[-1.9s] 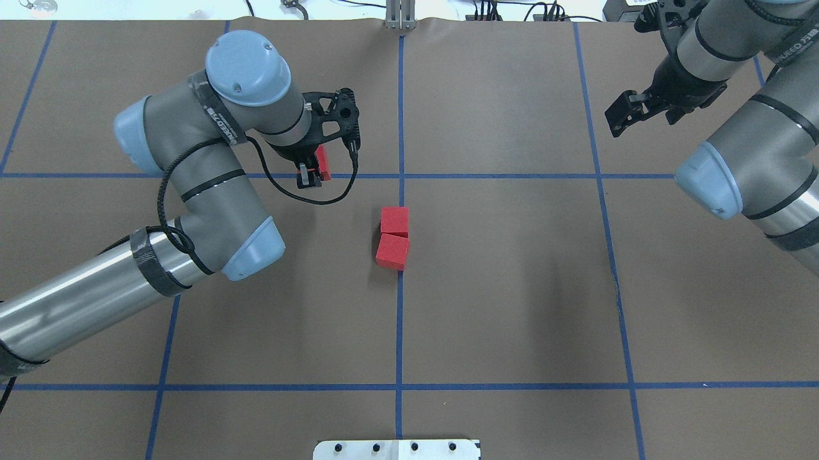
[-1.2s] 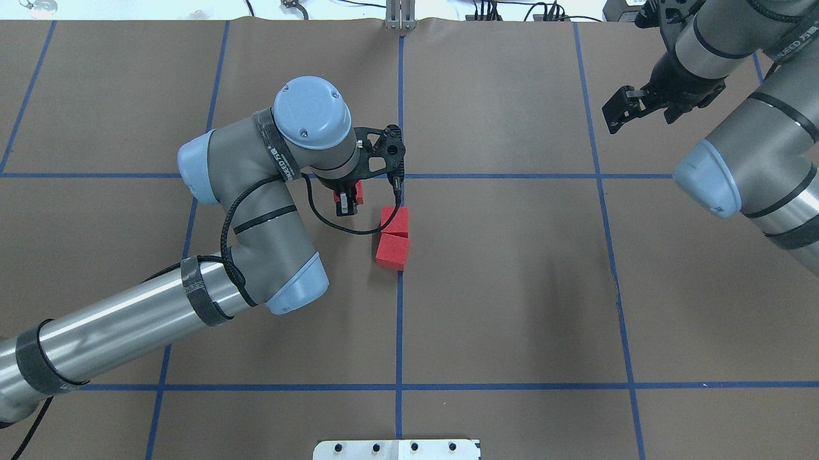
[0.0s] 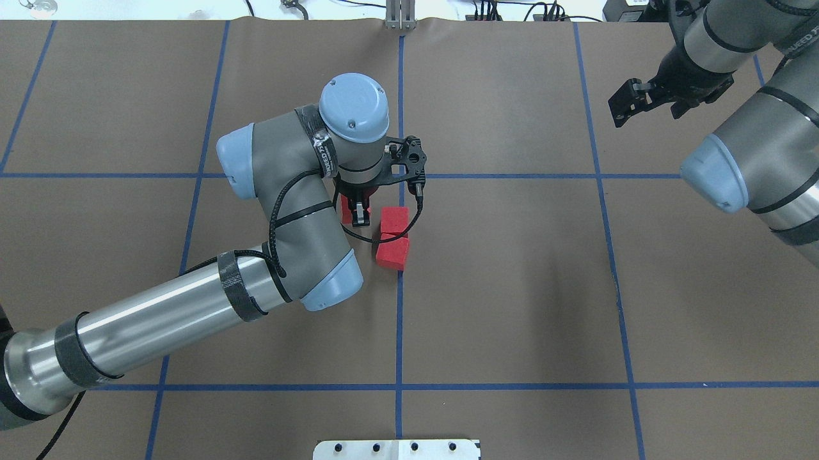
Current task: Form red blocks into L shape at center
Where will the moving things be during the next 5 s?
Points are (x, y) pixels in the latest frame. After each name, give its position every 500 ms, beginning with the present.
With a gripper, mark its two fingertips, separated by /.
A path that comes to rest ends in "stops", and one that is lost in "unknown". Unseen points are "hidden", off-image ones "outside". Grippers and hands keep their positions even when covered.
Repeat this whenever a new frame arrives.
red block: (357, 208) (362, 218) (366, 226) stops
robot's left gripper: (358, 193)/(360, 219) (367, 207)/(368, 232) (369, 211)/(370, 236) (369, 211)/(370, 237) (370, 212)/(371, 237) (372, 212)/(373, 237) (373, 211)/(373, 236) (372, 211)/(373, 236) (372, 211)/(373, 236) (372, 207)/(373, 239) (372, 202)/(374, 240)

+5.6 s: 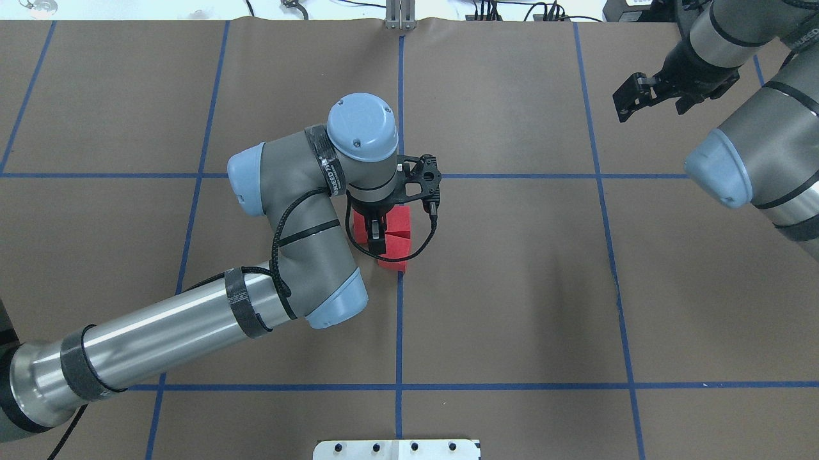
robot's left gripper: (377, 200)/(379, 244) (372, 180)/(375, 225) (317, 129)/(329, 174) (189, 85)/(221, 120) (4, 80)/(47, 98) outside outside outside stops
robot's right gripper: (622, 118)/(676, 110) (621, 117)/(675, 110) (621, 118)/(676, 112) (623, 119)/(677, 113) (667, 104)/(721, 95) (783, 119)/outside outside outside stops

